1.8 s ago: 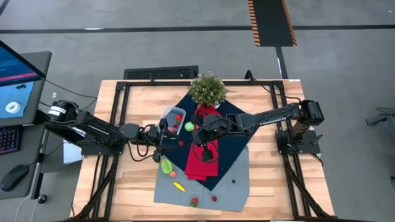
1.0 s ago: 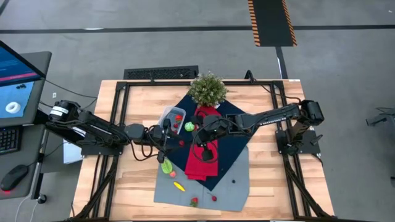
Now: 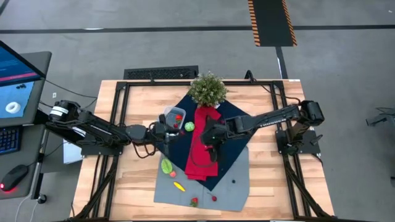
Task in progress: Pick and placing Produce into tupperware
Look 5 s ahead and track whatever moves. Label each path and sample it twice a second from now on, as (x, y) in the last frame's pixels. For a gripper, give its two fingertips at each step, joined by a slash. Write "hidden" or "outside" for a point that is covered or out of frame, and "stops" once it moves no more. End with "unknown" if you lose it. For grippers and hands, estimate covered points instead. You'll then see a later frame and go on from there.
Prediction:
red raspberry: (181, 133) (172, 129) hidden hidden hidden hidden (169, 131) stops
robot's left gripper: (184, 130)/(184, 132) (171, 116)/(173, 117) (169, 118)/(172, 120) (175, 117)/(180, 122) (182, 138)/(180, 148) (161, 132)/(159, 142) (158, 132)/(156, 142) (158, 132)/(156, 142) (158, 133)/(157, 142) (161, 127)/(161, 136) (161, 129)/(160, 138)
robot's right gripper: (206, 152)/(205, 142) (209, 161)/(207, 151) (209, 164)/(207, 153) (202, 170)/(198, 159) (205, 159)/(199, 146) (228, 139)/(226, 126) (241, 136)/(240, 125) (239, 139)/(239, 128) (238, 133)/(240, 124) (237, 129)/(240, 121) (231, 126)/(233, 118)

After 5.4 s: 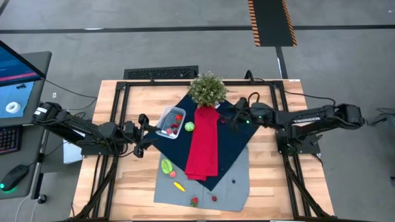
robot's right gripper: (218, 116)/(222, 109) (223, 141)/(225, 133) (227, 169)/(227, 160) (221, 174)/(223, 164) (222, 174)/(223, 163) (222, 173)/(223, 164) (223, 172)/(223, 169) (223, 175)/(223, 170) (221, 174)/(221, 173) (221, 178)/(221, 174) (220, 177)/(220, 170)

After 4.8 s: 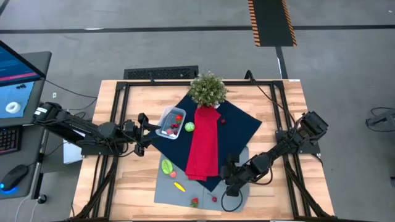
robot's right gripper: (220, 178)/(221, 173) (220, 175)/(220, 169) (220, 175)/(220, 170) (219, 172)/(219, 171) (220, 172)/(220, 172) (221, 171)/(221, 171) (221, 173)/(221, 173) (219, 173)/(220, 163) (218, 173)/(219, 166) (219, 171)/(219, 169) (220, 172)/(220, 171)

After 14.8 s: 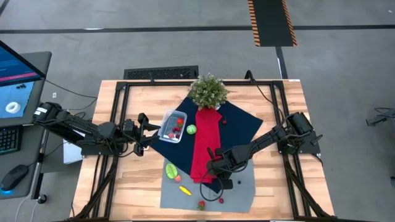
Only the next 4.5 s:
robot's left gripper: (161, 127)/(160, 135) (161, 127)/(160, 135) (158, 127)/(157, 135) (159, 127)/(157, 135) (159, 127)/(158, 136) (159, 127)/(157, 136) (159, 128)/(158, 136) (160, 127)/(159, 136) (168, 125)/(170, 132) (187, 128)/(190, 135)
robot's right gripper: (218, 174)/(218, 171) (209, 170)/(209, 167) (184, 144)/(184, 141) (177, 128)/(177, 126) (175, 130)/(175, 126) (176, 129)/(177, 121) (190, 128)/(190, 119) (209, 143)/(207, 133) (222, 157)/(222, 146) (226, 169)/(226, 158)

